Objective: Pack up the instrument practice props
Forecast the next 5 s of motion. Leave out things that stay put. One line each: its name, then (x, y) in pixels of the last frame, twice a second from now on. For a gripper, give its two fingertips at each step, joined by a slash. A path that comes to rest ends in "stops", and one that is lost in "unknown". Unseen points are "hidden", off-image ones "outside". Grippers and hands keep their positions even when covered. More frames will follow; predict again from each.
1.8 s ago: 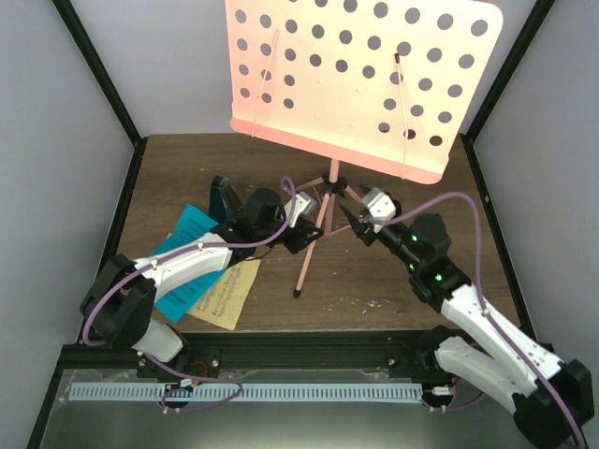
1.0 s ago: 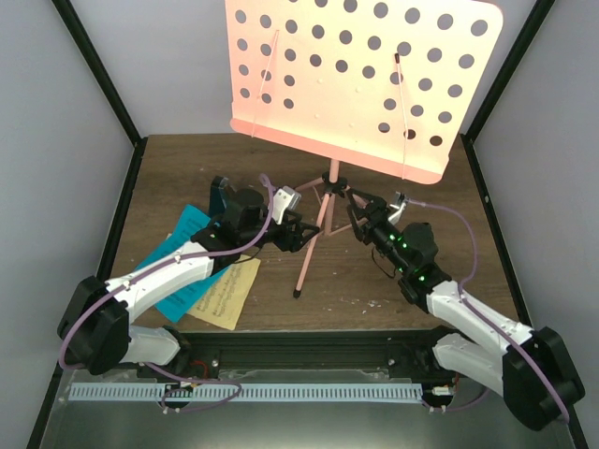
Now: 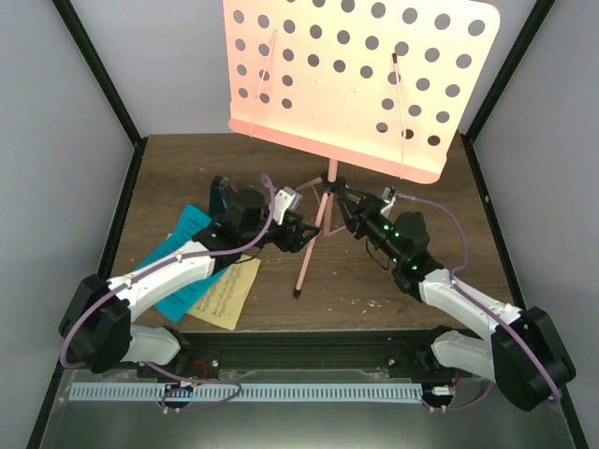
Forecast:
robot's left gripper: (302, 219)/(319, 231) (304, 221)/(320, 233) (316, 228)/(322, 233) (322, 233)/(324, 235) (313, 228)/(323, 236) (296, 211)/(313, 223) (297, 226)/(310, 234) (304, 229)/(316, 236) (318, 226)/(328, 233) (323, 229)/(326, 232) (324, 230)/(327, 233)
robot's right gripper: (342, 188)/(340, 197) (341, 191)/(341, 193) (342, 193)/(343, 194) (344, 198)/(347, 196) (352, 201)/(377, 184) (388, 183)/(409, 177) (359, 161)/(360, 146) (336, 167)/(332, 155) (333, 160)/(329, 152) stops

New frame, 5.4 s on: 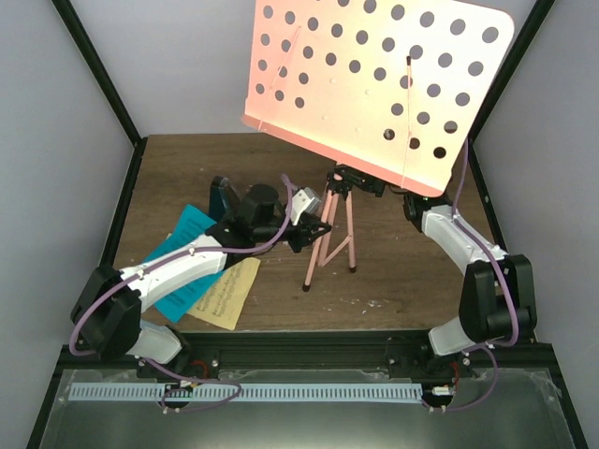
pink music stand: (363, 127) (358, 134) (360, 146) (360, 163) (364, 163) (373, 156) (381, 153) (378, 171) (375, 189) (367, 201) (355, 210)
robot's left gripper: (327, 223)/(329, 226) (326, 229)/(328, 232) (323, 234)/(326, 238) (310, 236)/(322, 252) (319, 236)/(333, 258) (332, 227)/(349, 248) (337, 221)/(353, 237) (335, 232)/(345, 243) (312, 259)/(322, 269) (313, 263)/(322, 272) (299, 274)/(310, 280)
robot's right gripper: (335, 170)/(334, 164) (330, 179)/(330, 174) (329, 186)/(330, 181) (328, 203)/(329, 197) (332, 202)/(333, 196) (336, 195)/(338, 190) (341, 189)/(345, 184) (342, 189)/(346, 186) (340, 212)/(343, 213) (345, 219)/(350, 222) (353, 232)/(365, 234)

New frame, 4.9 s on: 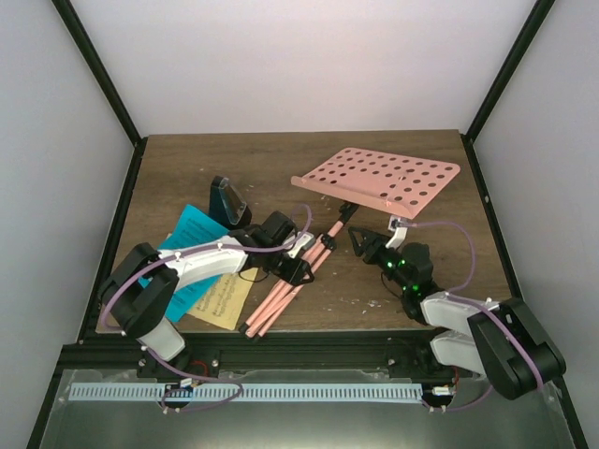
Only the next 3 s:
pink music stand: (356, 210) (354, 207) (347, 194) (347, 197) stops
robot's left gripper: (302, 272)/(313, 278) (304, 263)/(315, 268) (298, 244)/(310, 250) (296, 241)/(307, 248) (305, 220)/(323, 232) (236, 116)/(263, 123) (135, 213)/(163, 199)
robot's right gripper: (351, 227)/(363, 230) (359, 235)/(375, 236) (367, 244)/(386, 241) (360, 249)/(382, 248) (360, 238)/(385, 237) (394, 155)/(424, 160) (441, 213)/(471, 226)

